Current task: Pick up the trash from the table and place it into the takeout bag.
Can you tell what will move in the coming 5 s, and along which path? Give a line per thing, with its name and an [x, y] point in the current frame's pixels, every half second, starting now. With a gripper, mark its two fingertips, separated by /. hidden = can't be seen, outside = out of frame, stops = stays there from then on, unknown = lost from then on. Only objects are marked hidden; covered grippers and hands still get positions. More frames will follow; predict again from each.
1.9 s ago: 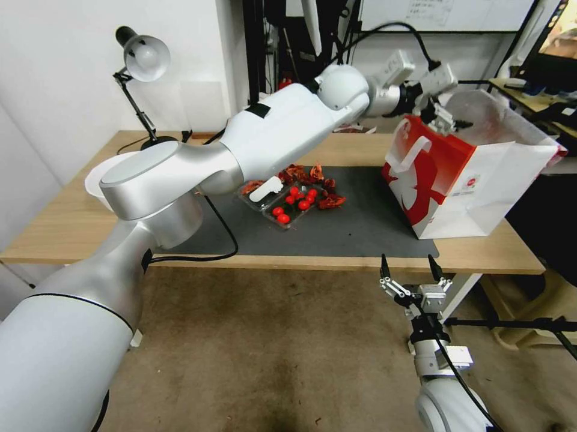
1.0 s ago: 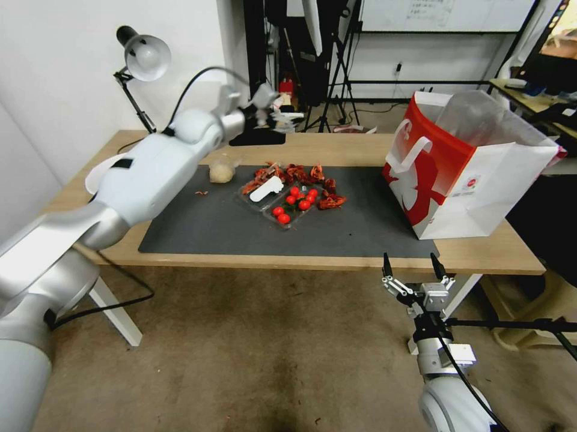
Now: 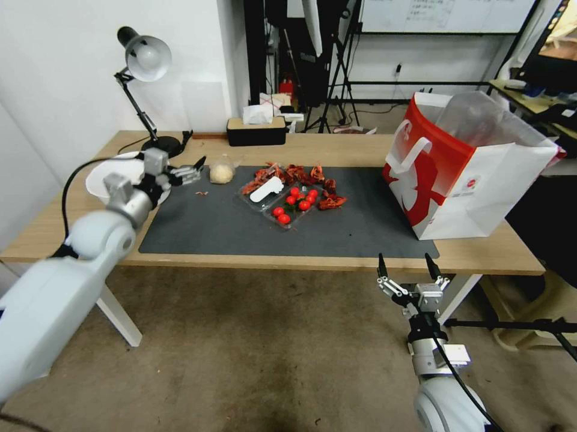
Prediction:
robot's left gripper: [174, 139]/[208, 151] [147, 168]/[186, 176] [130, 233]/[173, 237] [136, 247]/[178, 252] [164, 211]/[203, 219] [175, 189]/[211, 197] [182, 169]/[216, 175] [202, 157]/[233, 163] [203, 162]/[232, 169] [207, 164]/[230, 170] [210, 168]/[232, 173]

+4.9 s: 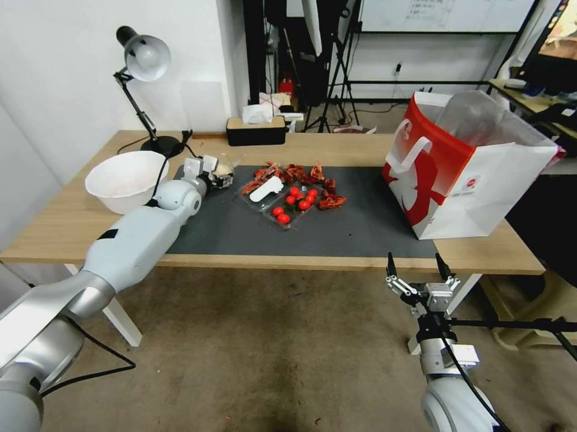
bun in clear plastic bag: [222, 169] [232, 156] [242, 143] [252, 130] [338, 99] [424, 85] [484, 99] [496, 121] [489, 140] [482, 148] [482, 148]
robot's left gripper: [209, 168]/[232, 173] [218, 168]/[230, 171] [223, 171]/[224, 171] [241, 141]/[243, 141] [328, 103]/[329, 104] [420, 87]/[422, 87] [481, 112]/[483, 112] [478, 119]/[483, 122] [466, 112]/[495, 126] [414, 75]/[457, 89] [290, 81]/[324, 88]

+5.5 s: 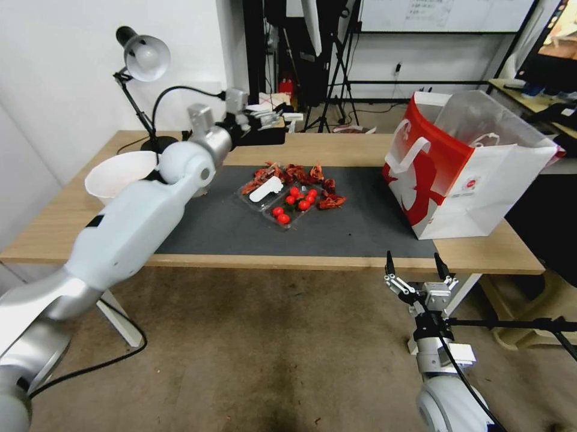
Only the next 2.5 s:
robot's left gripper: [250, 97]/[283, 104] [197, 128]/[232, 134] [180, 159]/[217, 167] [170, 186]/[209, 195] [156, 214]/[197, 222] [149, 243]/[191, 250]

